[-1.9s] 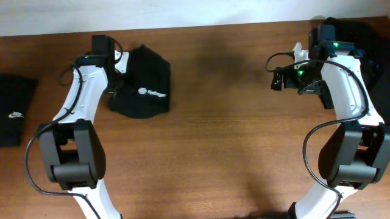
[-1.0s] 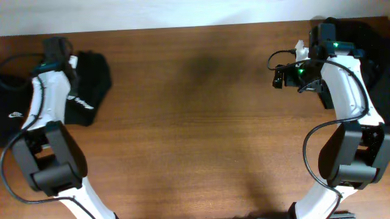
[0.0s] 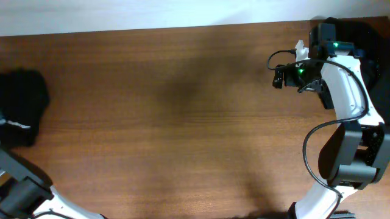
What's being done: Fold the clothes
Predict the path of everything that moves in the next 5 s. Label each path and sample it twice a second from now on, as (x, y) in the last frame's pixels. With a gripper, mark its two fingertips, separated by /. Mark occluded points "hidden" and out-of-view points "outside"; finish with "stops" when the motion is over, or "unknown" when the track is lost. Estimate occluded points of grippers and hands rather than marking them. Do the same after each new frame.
robot's left gripper: outside outside (7, 92)/(9, 91) (37, 105)/(41, 103) outside/(8, 71) (1, 107)/(21, 94) (5, 101)/(25, 81) outside/(14, 25) outside/(18, 27) stops

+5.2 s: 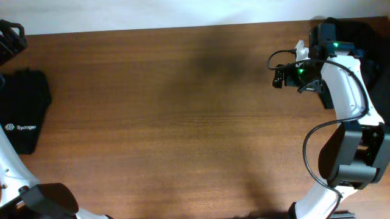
robot's right gripper: (274, 84)/(301, 87) (274, 84)/(301, 87) (274, 84)/(301, 87) (243, 85)/(270, 80) (235, 84)/(272, 66) (318, 157)/(366, 147) (289, 131)/(327, 127) (278, 124)/(311, 122) (272, 128)/(303, 126) (268, 132)/(298, 130) (268, 132)/(298, 130)

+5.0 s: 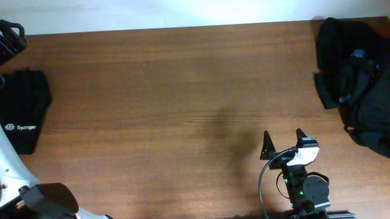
robot's left gripper: outside/(18, 27) outside/(18, 27) outside/(24, 38) (71, 124)/(94, 107) (106, 170)/(130, 156) (107, 150)/(132, 144) (114, 147)/(141, 144) (115, 151)/(143, 148) (115, 143)/(144, 144) (115, 140)/(148, 145) (115, 139)/(148, 145)

